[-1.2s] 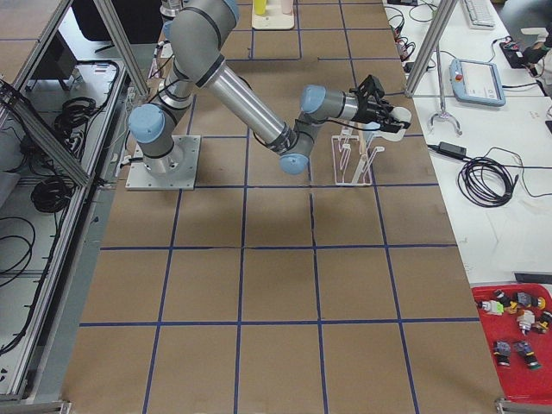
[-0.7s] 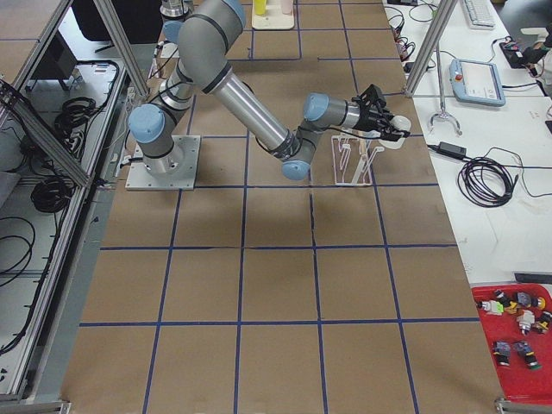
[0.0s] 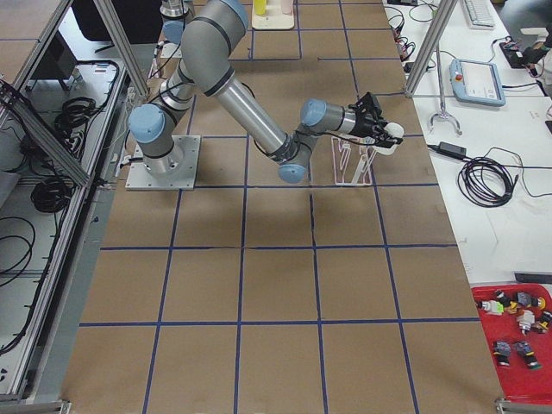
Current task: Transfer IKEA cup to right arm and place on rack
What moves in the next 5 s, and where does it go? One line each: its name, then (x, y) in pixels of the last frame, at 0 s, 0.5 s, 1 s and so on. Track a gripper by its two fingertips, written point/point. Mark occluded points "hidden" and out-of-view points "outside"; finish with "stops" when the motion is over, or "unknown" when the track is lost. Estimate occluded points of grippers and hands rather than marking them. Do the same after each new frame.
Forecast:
white IKEA cup: (389, 139) (385, 143) (379, 152) stops
robot's right gripper: (397, 129)/(403, 142) (394, 133)/(399, 146) (392, 133)/(397, 147) (390, 129)/(398, 147) (392, 114)/(400, 133) (379, 97)/(385, 116) (353, 77)/(359, 95) (320, 68)/(324, 87) (288, 54)/(292, 74) (268, 58)/(271, 75) (266, 63)/(267, 79)

